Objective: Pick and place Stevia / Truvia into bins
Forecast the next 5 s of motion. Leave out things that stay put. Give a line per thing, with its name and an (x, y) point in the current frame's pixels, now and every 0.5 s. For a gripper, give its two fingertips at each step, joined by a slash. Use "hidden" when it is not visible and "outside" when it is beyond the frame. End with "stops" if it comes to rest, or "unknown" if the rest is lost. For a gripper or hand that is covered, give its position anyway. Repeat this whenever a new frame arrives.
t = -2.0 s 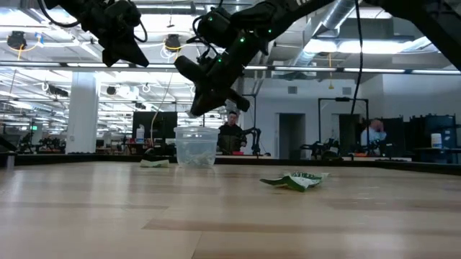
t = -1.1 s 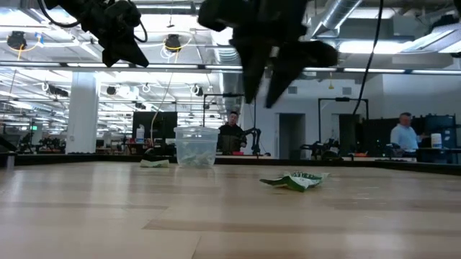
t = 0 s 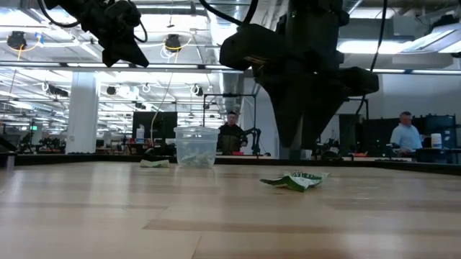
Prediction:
green and white sweetener packet: (307, 179) (310, 178) (313, 178) (279, 139) (222, 88) (196, 103) (196, 122) (198, 138) (200, 155) stops
robot's right gripper: (287, 147)/(305, 149) (296, 176)/(313, 178) (295, 177)/(303, 178) (285, 162)/(285, 162) (206, 73)/(206, 73) (195, 110)/(195, 110) (191, 113)/(195, 115) (211, 116)/(220, 119) (261, 107)/(276, 112) (277, 144)/(302, 149) (291, 171)/(318, 173)

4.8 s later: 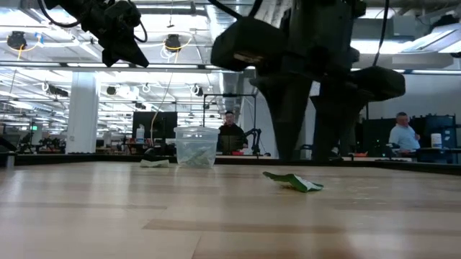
green and white sweetener packet: (294, 181) (300, 181) (287, 175) (252, 129) (212, 101) (195, 102) (195, 144) (194, 153) stops
robot's left gripper: (147, 65)/(147, 65) (147, 65)/(147, 65) (147, 65)/(147, 65) (147, 65)/(147, 65) (147, 65)/(147, 65) (147, 65)/(147, 65) (149, 63)/(149, 63) (142, 70)/(142, 70) (127, 98)/(127, 97) (137, 136)/(134, 132) (145, 161)/(140, 165)
robot's right gripper: (285, 158)/(315, 162) (294, 189)/(315, 189) (298, 187)/(309, 186) (261, 144)/(261, 144) (204, 86)/(204, 86) (197, 107)/(197, 107) (198, 112)/(202, 112) (217, 88)/(220, 88) (277, 57)/(279, 58) (303, 56)/(305, 57) (306, 64)/(308, 65)

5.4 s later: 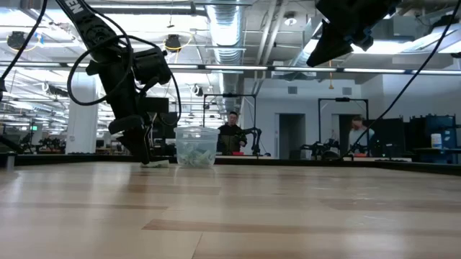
pale green sweetener packet: (155, 164) (156, 164) (158, 156) (161, 147) (176, 117) (192, 94) (201, 112) (198, 120) (195, 143) (194, 151) (194, 151)
robot's left gripper: (149, 159)/(147, 163) (147, 164)/(147, 167) (148, 165)/(148, 167) (150, 161)/(150, 161) (167, 97)/(167, 97) (187, 98)/(187, 98) (195, 116)/(195, 116) (192, 119)/(192, 119) (194, 133)/(194, 132) (196, 91)/(196, 86) (149, 7)/(147, 1)
robot's right gripper: (307, 65)/(309, 66) (308, 66)/(310, 67) (308, 66)/(310, 67) (331, 52)/(331, 52) (364, 23)/(364, 23) outside outside (350, 11)/(350, 11) (354, 12)/(354, 12) (353, 19)/(353, 19) (370, 10)/(370, 10)

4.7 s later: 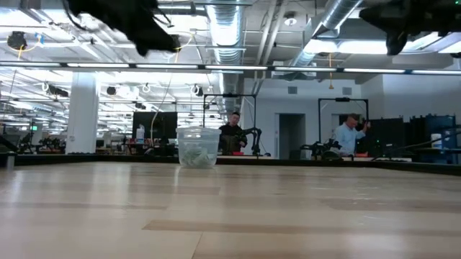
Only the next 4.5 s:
robot's left gripper: (179, 55)/(178, 49) outside outside (110, 2)/outside (124, 41)/(124, 33) (128, 84)/(129, 78) stops
robot's right gripper: (359, 14)/(359, 14) (367, 17)/(367, 17) (366, 21)/(366, 21) (363, 30)/(363, 30) (356, 58)/(356, 58) (356, 67)/(356, 67) stops

